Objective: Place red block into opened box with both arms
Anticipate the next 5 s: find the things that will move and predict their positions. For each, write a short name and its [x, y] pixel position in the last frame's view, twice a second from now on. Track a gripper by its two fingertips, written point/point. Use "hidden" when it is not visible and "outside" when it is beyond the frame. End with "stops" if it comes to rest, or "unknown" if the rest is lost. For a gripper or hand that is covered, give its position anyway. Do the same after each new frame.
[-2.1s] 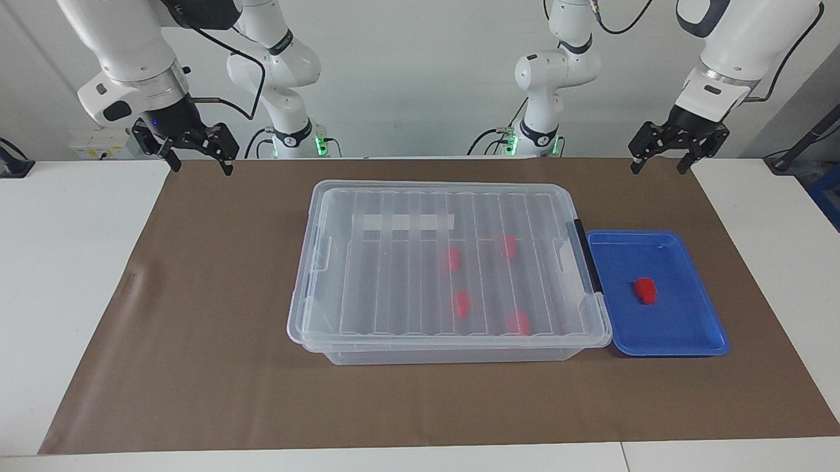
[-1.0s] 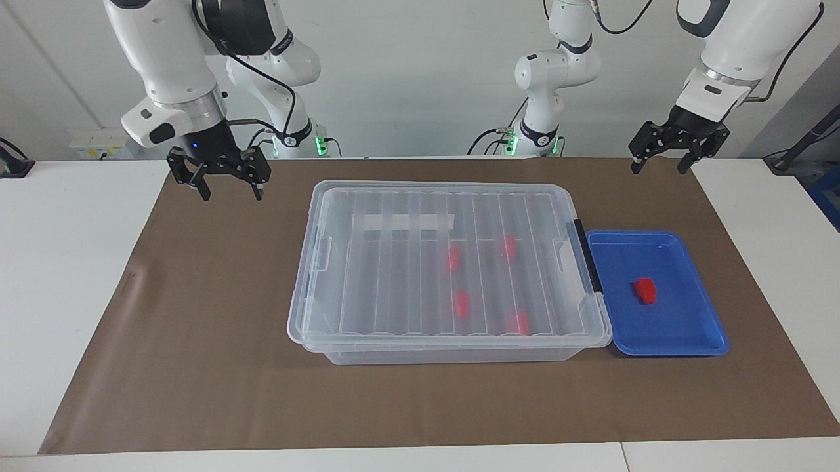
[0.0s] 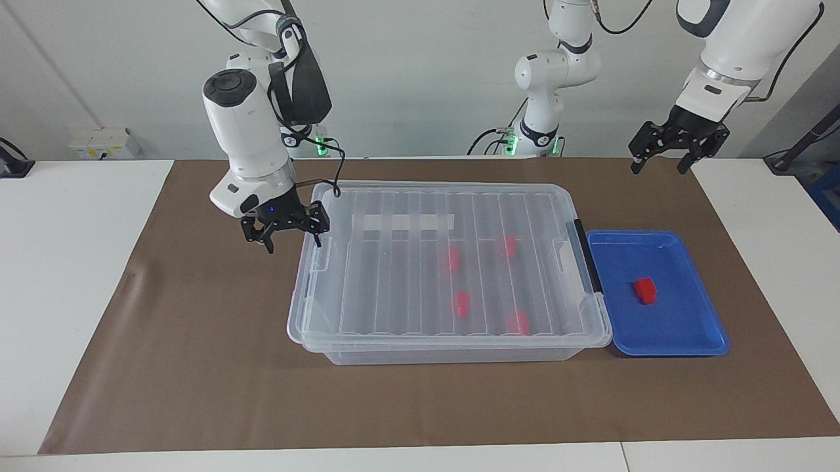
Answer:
clear plastic lid: [448, 262] [448, 262] [442, 262] [425, 262] [403, 262] [384, 262] [370, 262] [363, 262] [362, 262] [355, 262] [348, 262]
robot's left gripper: [638, 170]/[681, 170] [638, 170]/[681, 170] [639, 170]/[682, 169] [639, 170]/[682, 169] [644, 170]/[687, 168] [644, 170]/[688, 168] [644, 170]/[688, 168] [652, 174]/[696, 171] [665, 205]/[706, 200] [661, 252]/[698, 248] [644, 285]/[678, 281]
robot's right gripper: [273, 250]/[317, 245] [280, 256]/[322, 251] [271, 259]/[313, 254] [243, 261]/[286, 260] [222, 259]/[265, 259] [209, 257]/[253, 259] [193, 255]/[237, 259] [188, 253]/[232, 257] [186, 249]/[230, 254] [181, 248]/[225, 253] [171, 247]/[215, 252]

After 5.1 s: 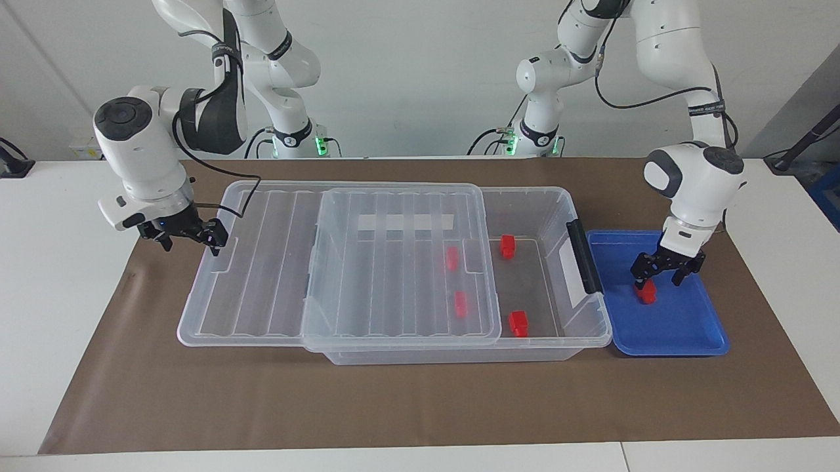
red block: [644, 290] [646, 291] [646, 291] [648, 291] [660, 276] [640, 246] [580, 245] [550, 264] [538, 278] [531, 289] [529, 292]
robot's left gripper: [641, 288]/[675, 284] [642, 292]/[666, 289] [639, 292]/[663, 290] [644, 293]/[656, 292] [657, 281]/[670, 279] [644, 242]/[657, 238] [572, 239]/[586, 236] [542, 268]/[555, 265] [530, 281]/[542, 278] [523, 294]/[535, 291] [524, 294]/[536, 292]
robot's right gripper: [170, 247]/[215, 252] [174, 240]/[217, 248] [173, 185]/[218, 192] [173, 168]/[218, 174] stops

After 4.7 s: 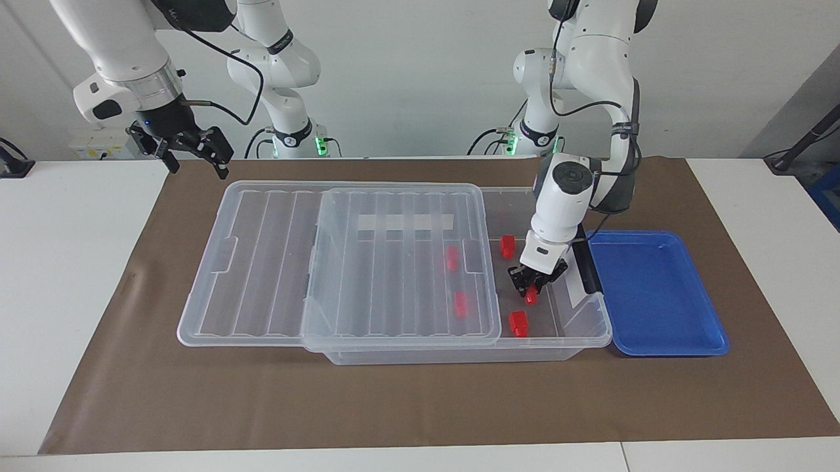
clear plastic lid: [346, 262] [346, 262] [346, 262] [346, 262] [346, 262] [346, 262] [346, 262] [346, 262] [360, 262] [395, 262] [418, 262]
robot's left gripper: [523, 294]/[535, 291] [524, 294]/[536, 292] [520, 294]/[540, 289] [530, 273]/[556, 264] [558, 239]/[594, 225] [657, 193]/[698, 182] [651, 187]/[694, 178] [624, 198]/[666, 193] [631, 193]/[673, 187] [632, 190]/[675, 185] [632, 185]/[675, 180]
robot's right gripper: [177, 170]/[223, 175] [177, 170]/[223, 176] [177, 170]/[223, 176] [177, 170]/[223, 176] [177, 170]/[223, 176] [169, 190]/[208, 193] [161, 238]/[163, 238] [177, 270]/[178, 270] [207, 274]/[208, 274] [244, 273]/[244, 273] [268, 271]/[269, 270]

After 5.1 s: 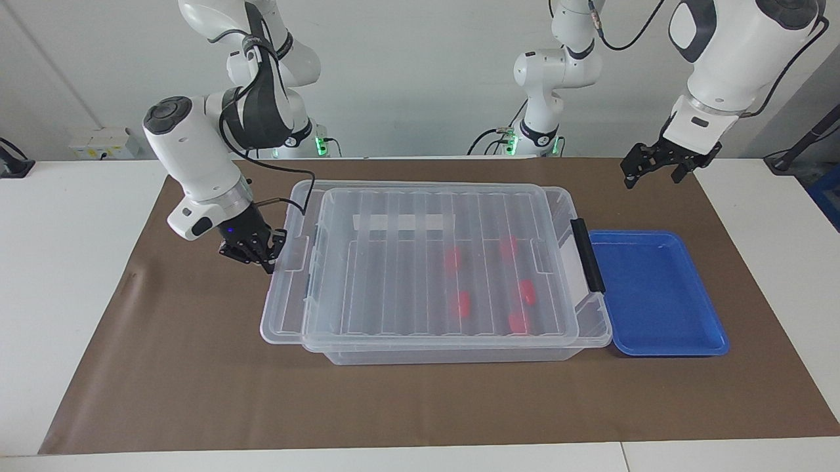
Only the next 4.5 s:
clear plastic lid: [421, 262] [438, 262] [444, 262] stops
robot's right gripper: [271, 270]/[272, 270] [287, 269]/[287, 269] [296, 269]/[297, 269] [282, 270]/[282, 270] [223, 230]/[253, 230] [181, 167]/[229, 170] [184, 165]/[231, 168] [178, 161]/[224, 165] stops

